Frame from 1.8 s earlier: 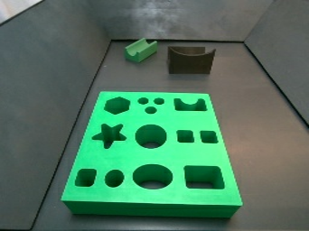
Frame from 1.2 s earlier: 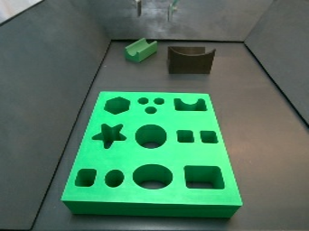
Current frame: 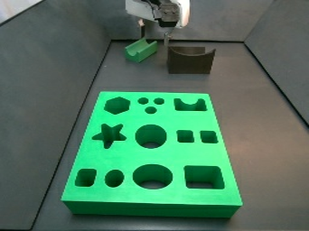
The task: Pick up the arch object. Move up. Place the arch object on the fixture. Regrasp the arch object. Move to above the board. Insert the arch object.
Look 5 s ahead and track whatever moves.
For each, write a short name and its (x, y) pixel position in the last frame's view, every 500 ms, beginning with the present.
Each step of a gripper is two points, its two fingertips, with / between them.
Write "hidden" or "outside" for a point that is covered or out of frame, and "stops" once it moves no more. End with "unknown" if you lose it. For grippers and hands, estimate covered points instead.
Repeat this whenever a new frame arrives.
green arch block: (141, 50) (141, 50) (141, 50) (142, 50) (142, 50) (142, 48) (142, 34) (142, 19) (141, 4) (149, 0) (164, 1)
gripper: (166, 45)/(145, 38) (163, 47)/(142, 41) (159, 52)/(139, 46) (153, 53)/(144, 50) (155, 52)/(146, 49) (155, 49)/(146, 47) (155, 37)/(146, 35) (156, 23)/(147, 21) (156, 5)/(146, 4) outside (176, 2)/(161, 2)

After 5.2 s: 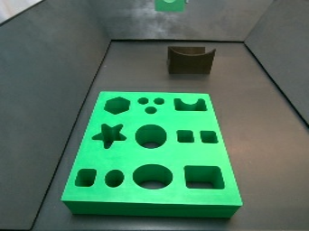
green arch block: (170, 1) (184, 1) (189, 1) (192, 0) (193, 6) (192, 30) (191, 47) (191, 51) stops
gripper: (181, 3)/(166, 3) (193, 3)/(178, 3) (199, 3)/(185, 3) (201, 3)/(187, 3) (198, 18)/(184, 18) (196, 42)/(183, 42) (196, 59)/(184, 59) (205, 57)/(178, 57) (209, 38)/(180, 39) (215, 20)/(183, 20) (222, 1)/outside

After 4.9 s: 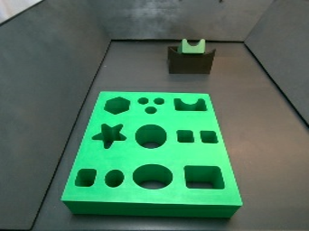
green arch block: (191, 51) (191, 51) (191, 51) (191, 51) (191, 51) (191, 51) (191, 51) (191, 51) (191, 51) (191, 51) (192, 34)
gripper: (221, 2)/(185, 1) (222, 2)/outside (220, 1)/outside outside outside outside (210, 12)/(178, 11) (205, 35)/(176, 36) (204, 51)/(176, 52) (204, 51)/(177, 52) (198, 41)/(185, 41)

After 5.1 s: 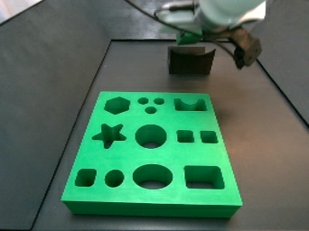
green arch block: (192, 30) (196, 8) (192, 0) hidden hidden hidden hidden (171, 5) (188, 29) (205, 54) (202, 71)
gripper: (199, 36)/(186, 37) (202, 9)/(187, 10) outside outside outside outside outside outside (205, 16)/(179, 15) (219, 51)/(197, 52) (215, 67)/(193, 68)

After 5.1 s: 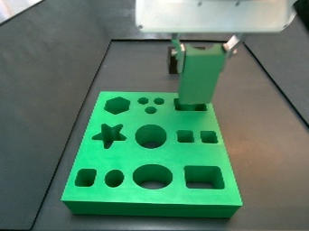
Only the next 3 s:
green arch block: (200, 74) (195, 80) (194, 82) (196, 82) (195, 82) (194, 88) (192, 94)
gripper: (212, 70)/(191, 70) (205, 78)/(184, 78) (206, 79)/(185, 79) (206, 79)/(186, 79) (206, 77)/(186, 77) (206, 78)/(186, 78) (203, 90)/(184, 90)

